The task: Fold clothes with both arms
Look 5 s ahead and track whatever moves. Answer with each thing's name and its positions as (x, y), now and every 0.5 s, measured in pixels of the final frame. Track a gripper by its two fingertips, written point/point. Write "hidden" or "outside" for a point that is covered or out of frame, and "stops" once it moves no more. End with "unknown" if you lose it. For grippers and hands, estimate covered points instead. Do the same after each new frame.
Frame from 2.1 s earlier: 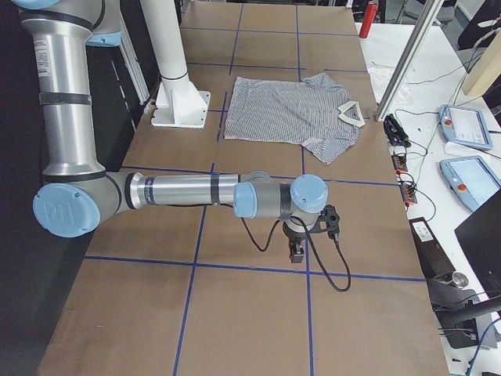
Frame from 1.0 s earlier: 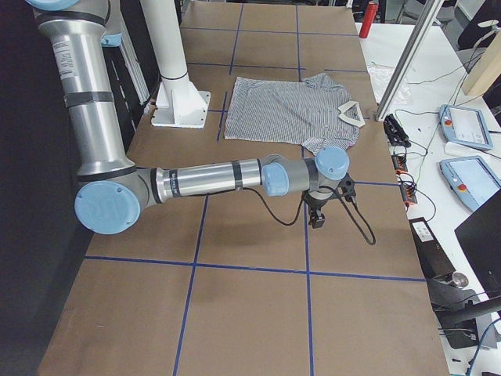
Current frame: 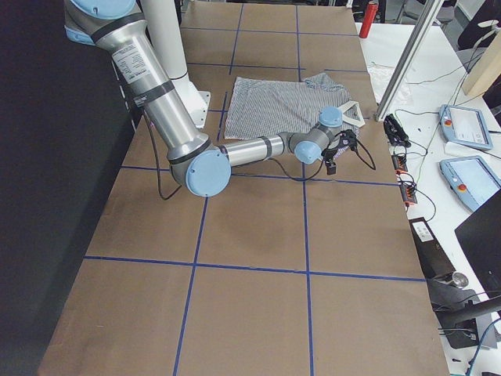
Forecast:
robot's right gripper: (325, 157)/(330, 174) (327, 153)/(332, 169) (323, 153)/(328, 168) (321, 154)/(325, 168) (323, 155)/(325, 165) (325, 153)/(327, 162) (326, 156)/(327, 160) (325, 156)/(328, 164) (326, 158)/(328, 166) (327, 161)/(327, 162) (329, 149)/(329, 149)

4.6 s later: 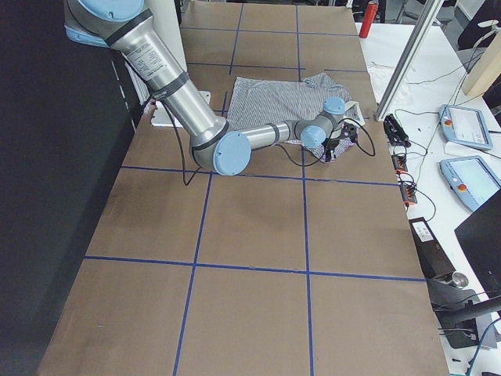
robot's left gripper: outside/(287, 1) outside/(288, 1) outside/(288, 1) outside/(288, 2) outside/(289, 1) outside/(292, 3) (309, 21)/(307, 26) (318, 49)/(320, 56) (321, 65)/(324, 73) (321, 70)/(324, 78) (322, 72)/(324, 79)
robot's right gripper: (327, 161)/(327, 161) (329, 146)/(329, 146) (324, 130)/(324, 130) (331, 117)/(331, 117) (334, 115)/(335, 117) (329, 108)/(333, 119) (313, 109)/(317, 122) (301, 118)/(308, 131) (298, 122)/(304, 136) stops

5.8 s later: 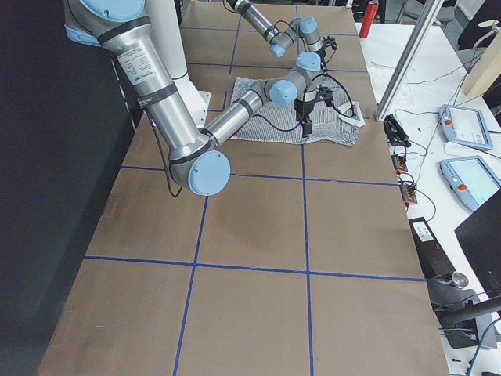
robot's left gripper: (326, 77)/(326, 77) (325, 88)/(325, 88) (317, 97)/(320, 99) (314, 93)/(321, 99) (296, 74)/(300, 81) (284, 59)/(287, 65) (283, 58)/(285, 65) (282, 59)/(284, 66) (282, 60)/(283, 66) (279, 62)/(281, 70) (268, 62)/(270, 69)
robot's right gripper: (298, 122)/(304, 137) (298, 123)/(304, 138) (298, 124)/(304, 139) (298, 123)/(303, 138) (274, 117)/(273, 132) (239, 117)/(235, 131) (231, 127)/(226, 140) (230, 131)/(226, 144) (229, 132)/(227, 139) (227, 135)/(227, 135) (230, 129)/(230, 129)

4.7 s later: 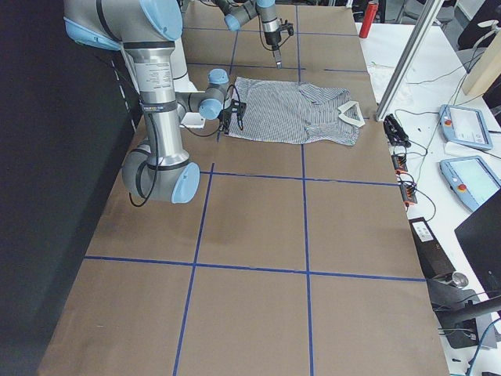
striped polo shirt: (293, 113) (294, 112) (294, 112) (294, 112) (294, 112) (294, 112) (293, 111) (281, 110) (269, 108) (278, 109) (286, 110)
robot's left gripper: (277, 62)/(279, 70) (254, 65)/(258, 72) (237, 73)/(242, 81) (235, 76)/(240, 84) (236, 78)/(239, 84) (237, 81)/(237, 81) (235, 78)/(235, 78) (216, 73)/(216, 74) (212, 67)/(212, 67) (236, 62)/(236, 62) (270, 65)/(270, 65)
robot's right gripper: (228, 133)/(228, 133) (231, 127)/(231, 127) (232, 125)/(232, 125) (232, 124)/(232, 124) (232, 123)/(232, 123) (232, 124)/(232, 124) (232, 125)/(232, 126) (216, 123)/(216, 123) (209, 119)/(209, 119) (253, 121)/(253, 122) (294, 119)/(295, 120)

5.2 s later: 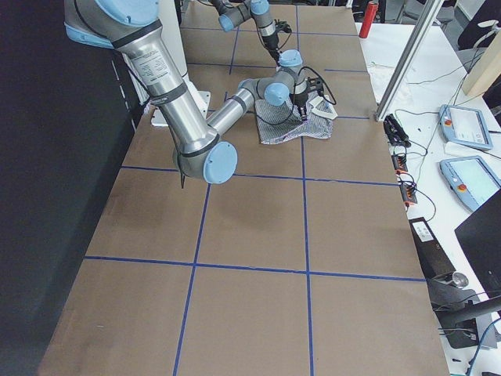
striped polo shirt: (289, 110) (296, 110) (300, 110) (301, 110) (301, 111) (301, 112) (301, 112) (301, 112) (301, 112) (299, 113) (295, 115)
robot's left gripper: (281, 67)/(281, 67) (302, 71)/(302, 71) (308, 76)/(308, 76) (310, 76)/(310, 77) (311, 75)/(313, 75) (313, 62)/(321, 65) (310, 52)/(319, 55) (308, 50)/(318, 53) (307, 49)/(316, 51) stops
robot's right gripper: (306, 120)/(306, 121) (326, 123)/(326, 124) (336, 126)/(336, 127) (338, 125)/(338, 125) (331, 127)/(332, 130) (317, 121)/(320, 135) (291, 126)/(291, 142) (283, 129)/(282, 143) (282, 132)/(282, 144) (282, 139)/(282, 140) (276, 139)/(276, 139)

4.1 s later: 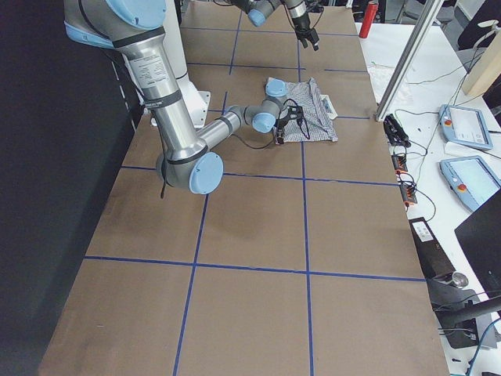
striped polo shirt: (301, 112) (298, 113) (294, 115) (281, 122) (253, 138) stops
robot's left gripper: (306, 49)/(316, 51) (305, 51)/(314, 54) (304, 51)/(313, 54) (304, 52)/(313, 55) (299, 55)/(308, 59) (277, 72)/(285, 77) (245, 89)/(255, 95) (239, 92)/(248, 99) (241, 95)/(250, 101) (242, 97)/(249, 102) (248, 98)/(248, 99)
robot's right gripper: (282, 134)/(282, 143) (282, 140)/(282, 140) (272, 139)/(272, 139) (244, 147)/(244, 147) (206, 150)/(206, 151) (217, 133)/(216, 143) (237, 120)/(234, 137) (240, 119)/(236, 136) stops

